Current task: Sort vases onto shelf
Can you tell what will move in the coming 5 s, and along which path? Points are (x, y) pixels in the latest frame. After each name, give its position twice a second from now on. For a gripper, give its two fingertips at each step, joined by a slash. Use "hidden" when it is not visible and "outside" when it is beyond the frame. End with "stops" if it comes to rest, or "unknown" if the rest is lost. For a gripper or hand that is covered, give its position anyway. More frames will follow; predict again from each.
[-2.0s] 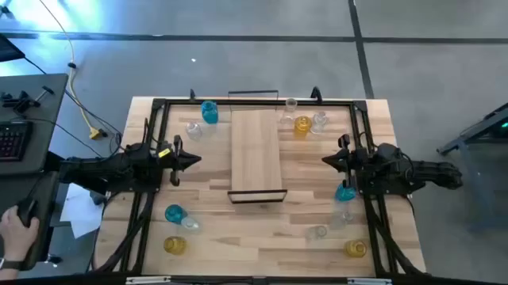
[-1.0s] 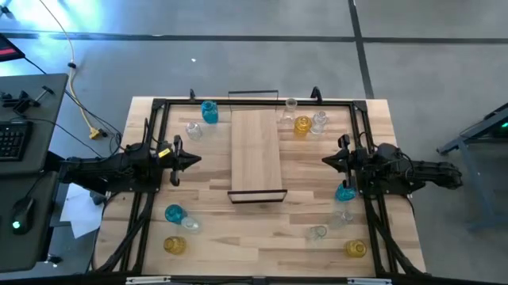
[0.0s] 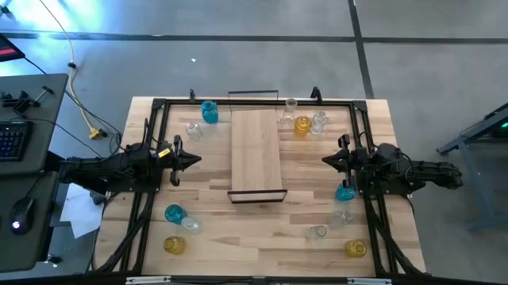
robot's right gripper: (322, 160)/(322, 160) (322, 160)/(322, 160) (322, 160)/(322, 160) (323, 158)/(323, 158) (329, 152)/(329, 152) (306, 143)/(306, 143) (307, 124)/(307, 124) (314, 115)/(317, 109) (315, 108)/(319, 101) (321, 109)/(328, 100) (317, 113)/(324, 105)

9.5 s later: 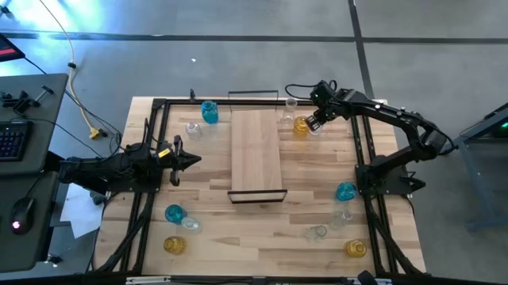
clear glass vase: (317, 123) (318, 115) (318, 106) (311, 110) (296, 116) (285, 118) (280, 119) (274, 113) stops
robot's right gripper: (318, 116)/(321, 114) (322, 110)/(325, 108) (320, 101)/(324, 98) (316, 101)/(320, 99) (296, 110)/(299, 107) (285, 112)/(287, 109) (281, 112)/(283, 109) (272, 107)/(274, 103) (273, 101)/(275, 98) (271, 103)/(273, 99) (271, 105)/(273, 102)

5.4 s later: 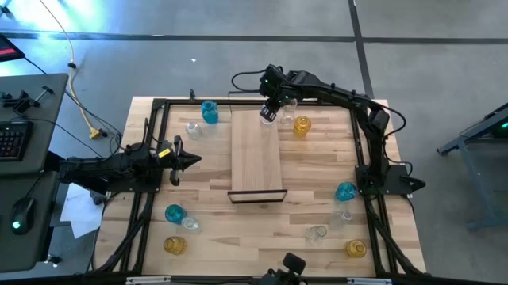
robot's right gripper: (269, 105)/(271, 102) (270, 103)/(272, 100) (269, 104)/(271, 101) (269, 105)/(272, 100) (265, 104)/(269, 97) (264, 102)/(268, 95) (272, 94)/(277, 86) (288, 96)/(293, 89) (290, 92)/(295, 86) (294, 91)/(299, 85) (287, 98)/(291, 92)

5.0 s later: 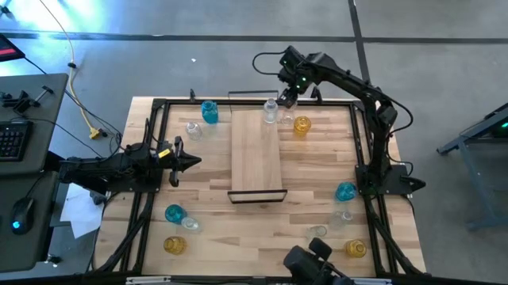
robot's left gripper: (201, 161)/(201, 161) (201, 161)/(201, 161) (201, 161)/(201, 161) (201, 161)/(201, 161) (201, 160)/(201, 160) (201, 156)/(201, 156) (200, 146)/(200, 146) stops
robot's right gripper: (287, 98)/(291, 92) (306, 94)/(311, 88) (327, 104)/(334, 97) (326, 123)/(333, 118) (320, 118)/(326, 112) (318, 109)/(325, 102) (312, 112)/(318, 108) (299, 127)/(306, 121) (304, 122)/(312, 116) (303, 118)/(312, 114) (299, 123)/(308, 119)

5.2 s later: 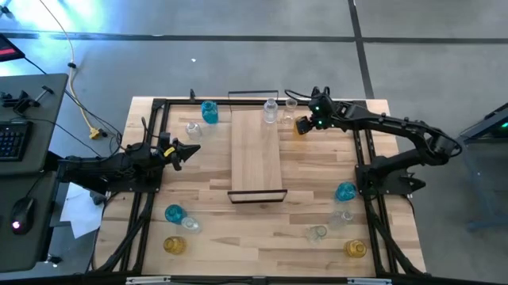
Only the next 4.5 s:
amber glass vase: (301, 127) (300, 127) (298, 127) (297, 127) (297, 127) (296, 127) (296, 126) (296, 123) (292, 130) (285, 133)
robot's right gripper: (299, 122)/(309, 119) (298, 125)/(307, 121) (295, 122)/(304, 118) (295, 121)/(304, 117) (293, 123)/(302, 119) (294, 123)/(300, 119) (295, 124)/(301, 121) (294, 119)/(300, 115) (290, 128)/(296, 124) (282, 129)/(287, 125)

